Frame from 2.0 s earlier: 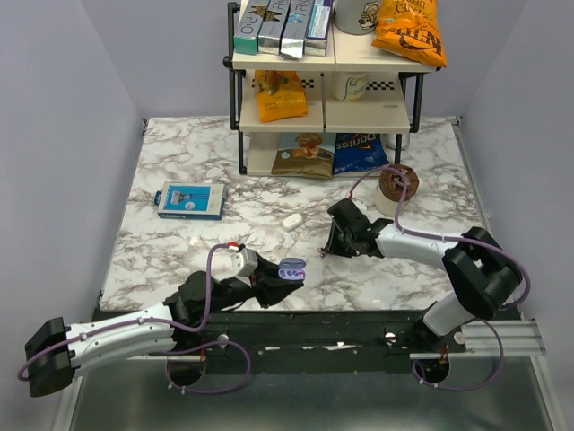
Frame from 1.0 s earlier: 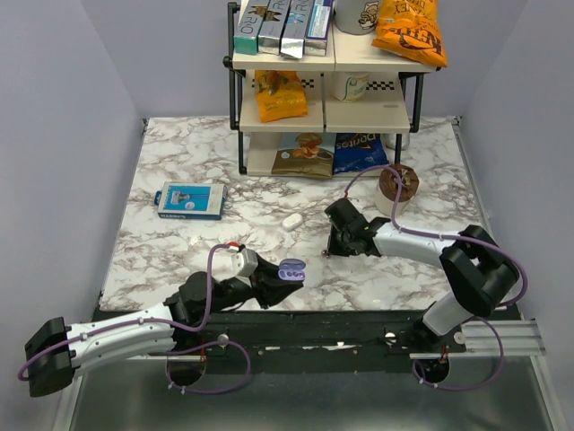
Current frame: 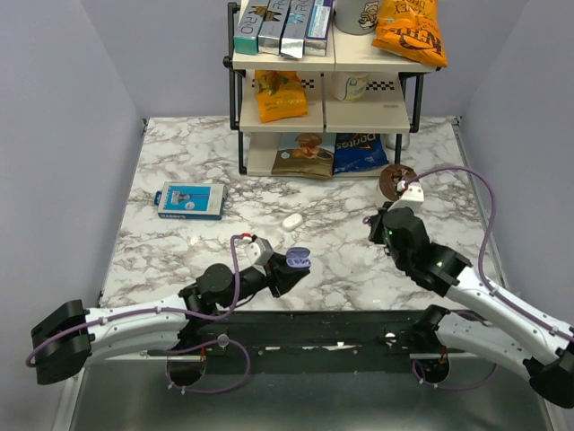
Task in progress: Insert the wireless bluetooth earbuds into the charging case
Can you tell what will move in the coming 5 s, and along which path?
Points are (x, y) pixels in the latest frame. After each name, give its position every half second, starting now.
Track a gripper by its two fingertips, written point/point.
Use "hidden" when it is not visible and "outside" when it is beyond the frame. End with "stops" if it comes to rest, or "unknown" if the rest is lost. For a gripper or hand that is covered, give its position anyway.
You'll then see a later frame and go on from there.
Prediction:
purple charging case: (298, 258) (320, 215) (334, 203) (345, 193) stops
purple earbud: (367, 220) (372, 193) (363, 192) (354, 192) (346, 197) (343, 197) stops
robot's left gripper: (305, 262)/(310, 269) (328, 221)/(333, 227) (350, 202)/(354, 210) (354, 196)/(358, 204) stops
robot's right gripper: (373, 217)/(373, 217) (380, 188)/(380, 188) (367, 185)/(367, 185) (356, 187)/(356, 187) (350, 191)/(350, 191) (348, 191)/(348, 191) stops

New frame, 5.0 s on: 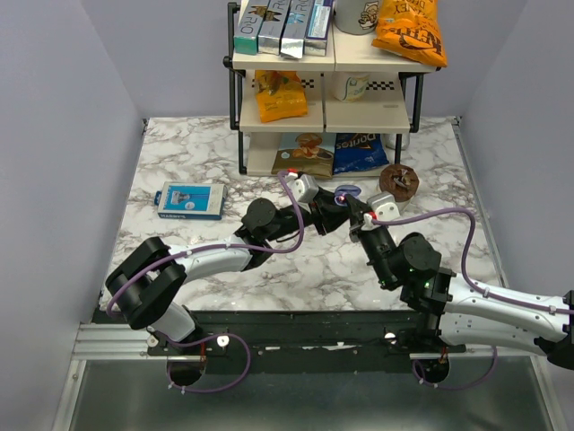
purple charging case: (347, 196) (347, 196) (347, 195) (347, 195) (335, 231) (327, 233) (325, 233) (323, 233) (322, 230) (322, 214) (343, 206)
purple earbud: (342, 198) (341, 198) (342, 199) (341, 199) (327, 233) (319, 235) (317, 234) hidden hidden hidden hidden
robot's left gripper: (355, 200)/(359, 208) (355, 200)/(359, 208) (355, 200)/(359, 207) (354, 199)/(358, 206) (344, 238)/(343, 246) (334, 238)/(333, 247) (333, 236)/(334, 246) (333, 234)/(333, 243) (332, 229)/(333, 238) (328, 220)/(333, 222) (343, 217)/(349, 217)
robot's right gripper: (346, 194)/(346, 194) (345, 195)/(345, 195) (343, 197)/(348, 194) (368, 177)/(380, 173) (350, 173)/(366, 168) (330, 207)/(342, 201) (323, 211)/(334, 205) (320, 214)/(329, 208) (330, 211)/(344, 203) (348, 216)/(365, 212) (360, 214)/(377, 209)

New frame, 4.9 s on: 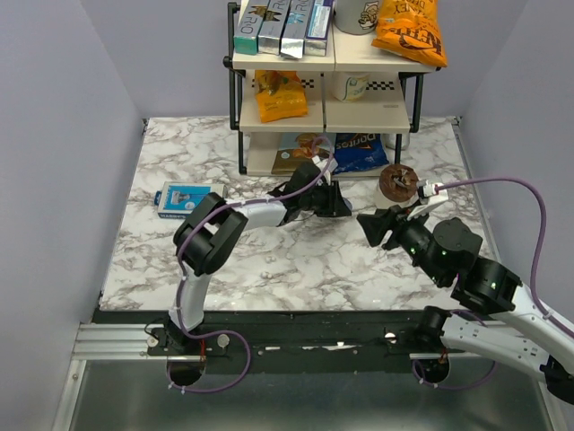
purple charging case: (343, 206) (339, 210) (339, 212) (334, 215) stops
robot's left gripper: (345, 212)/(350, 212) (340, 220)/(346, 219) (337, 221)/(346, 220) (311, 222)/(322, 221) (260, 208)/(286, 201) (269, 226)/(293, 219) (277, 221)/(303, 215) (273, 219)/(297, 230) (283, 218)/(301, 234) (281, 216)/(300, 232) (285, 220)/(301, 229)
robot's right gripper: (359, 214)/(376, 210) (361, 213)/(378, 209) (364, 212)/(381, 208) (363, 215)/(381, 210) (354, 220)/(376, 216) (346, 225)/(370, 221) (348, 224)/(371, 220) (352, 226)/(375, 221) stops

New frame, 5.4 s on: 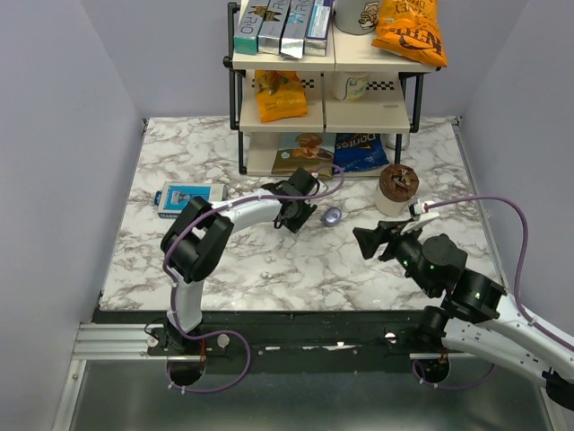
robot's left gripper: (288, 221)/(296, 228) (300, 228)/(303, 239) (304, 237)/(303, 249) (304, 238)/(304, 250) (303, 235)/(303, 251) (294, 185)/(299, 193) (271, 219)/(298, 216) (282, 218)/(305, 210) (284, 236)/(312, 234) (293, 243)/(320, 245) (291, 247)/(318, 249)
robot's right gripper: (355, 227)/(378, 221) (360, 228)/(384, 222) (366, 226)/(390, 221) (368, 226)/(391, 221) (369, 226)/(392, 221) (367, 226)/(390, 221) (364, 225)/(388, 220) (363, 226)/(386, 221) (363, 227)/(385, 221) stops

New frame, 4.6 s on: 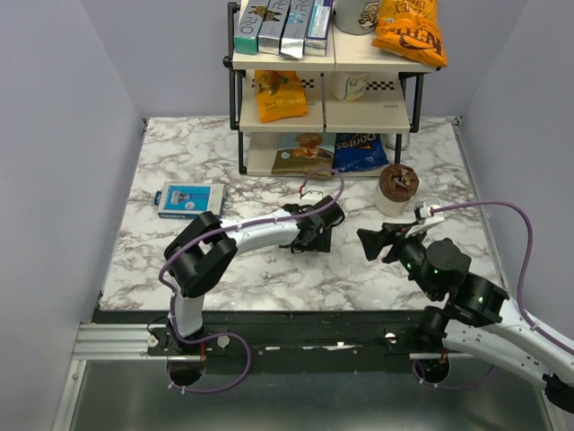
white charging case: hidden hidden hidden hidden (291, 232) (301, 242) (307, 247) stops
robot's left gripper: (292, 245)/(319, 248) (291, 246)/(317, 248) (293, 245)/(315, 246) (290, 242)/(312, 243) (289, 217)/(308, 227) (297, 233)/(309, 255) (307, 237)/(316, 261) stops
robot's right gripper: (359, 229)/(382, 223) (359, 229)/(382, 224) (359, 229)/(382, 224) (359, 230)/(382, 224) (364, 216)/(387, 211) (318, 244)/(339, 228) (307, 256)/(325, 239) (306, 252)/(325, 236) (307, 250)/(327, 235) (310, 247)/(330, 232) (307, 250)/(326, 235)

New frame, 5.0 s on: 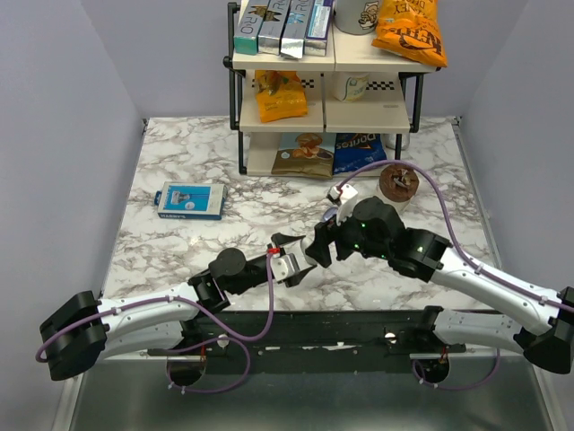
robot's right gripper: (307, 250)/(326, 235) (306, 251)/(326, 236) (309, 248)/(329, 234) (312, 246)/(333, 232) (316, 245)/(337, 232) (314, 246)/(334, 232) (310, 246)/(330, 232) (314, 242)/(335, 229) stops

